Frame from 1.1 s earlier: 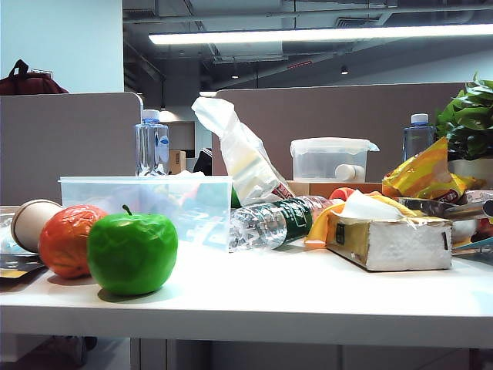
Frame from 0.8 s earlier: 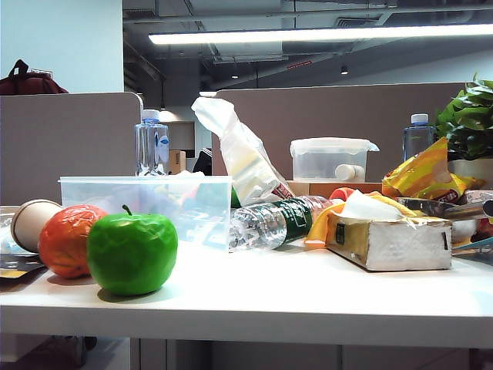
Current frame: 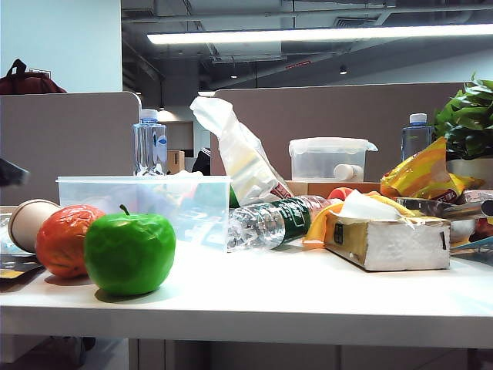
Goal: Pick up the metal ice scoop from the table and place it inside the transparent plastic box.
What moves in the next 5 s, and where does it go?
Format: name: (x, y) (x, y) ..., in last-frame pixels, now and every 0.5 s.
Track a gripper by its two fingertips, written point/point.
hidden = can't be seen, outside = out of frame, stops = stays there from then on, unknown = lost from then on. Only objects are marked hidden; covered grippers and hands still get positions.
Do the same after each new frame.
metal ice scoop: (450, 215) (450, 215) (450, 215) (450, 215) (450, 215) (451, 201) (440, 135) (258, 123) (154, 147) (143, 192) (144, 215)
left gripper: (28, 173)/(24, 182) (46, 173)/(40, 184) (48, 171)/(42, 183) (47, 169)/(42, 181) (47, 169)/(42, 181) (47, 169)/(42, 181) (47, 169)/(42, 181) outside outside outside outside
right gripper: outside outside outside (437, 159)/(490, 178) (449, 208)/(490, 211) (466, 212)/(482, 205) (478, 138)/(478, 134) (285, 135)/(297, 134) (186, 163)/(200, 160) (175, 193)/(191, 189) outside

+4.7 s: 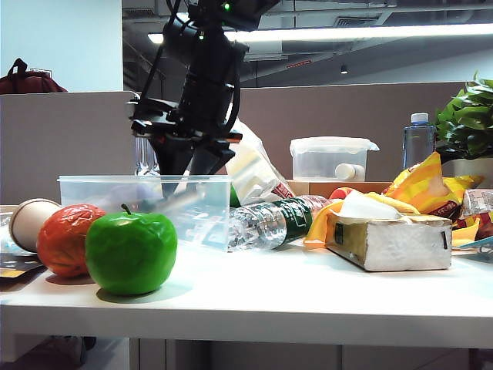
metal ice scoop: (142, 214) (145, 215) (149, 215) stops

